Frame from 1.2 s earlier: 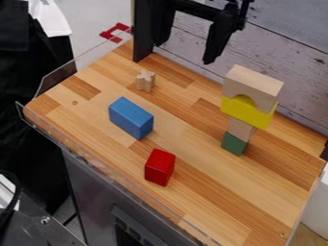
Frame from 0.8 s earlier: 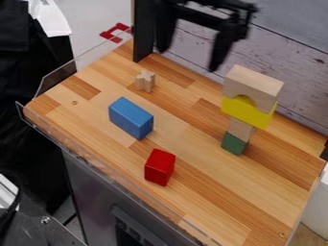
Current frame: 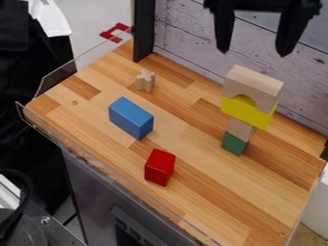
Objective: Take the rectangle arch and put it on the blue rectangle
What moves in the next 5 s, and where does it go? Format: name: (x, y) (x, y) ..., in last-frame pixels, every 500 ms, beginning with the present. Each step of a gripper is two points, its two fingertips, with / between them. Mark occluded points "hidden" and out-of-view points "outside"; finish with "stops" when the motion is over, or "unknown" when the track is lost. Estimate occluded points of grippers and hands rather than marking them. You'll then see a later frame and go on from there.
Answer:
wooden arch block: (253, 88) (253, 88) (253, 88) (253, 88) (253, 88) (253, 89) (214, 77) (165, 61) (131, 59) (121, 76) (121, 83)
black robot gripper: (223, 52)/(283, 55) (228, 63)/(273, 47) (232, 73)/(265, 48) (240, 90)/(268, 68) (244, 97)/(270, 75) (249, 96)/(268, 80) (207, 82)/(226, 68) (154, 66)/(175, 53) (118, 63)/(140, 50) (107, 81)/(131, 68) (108, 88)/(132, 76)

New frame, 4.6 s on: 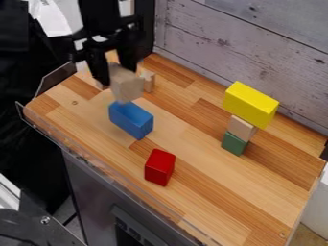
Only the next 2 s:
wooden arch block: (119, 80) (121, 84) (124, 88) (127, 93) (130, 99)
black robot gripper: (105, 84)/(130, 72) (109, 89)/(132, 77) (113, 94)/(134, 82) (117, 99)/(137, 87) (121, 104)/(141, 92)

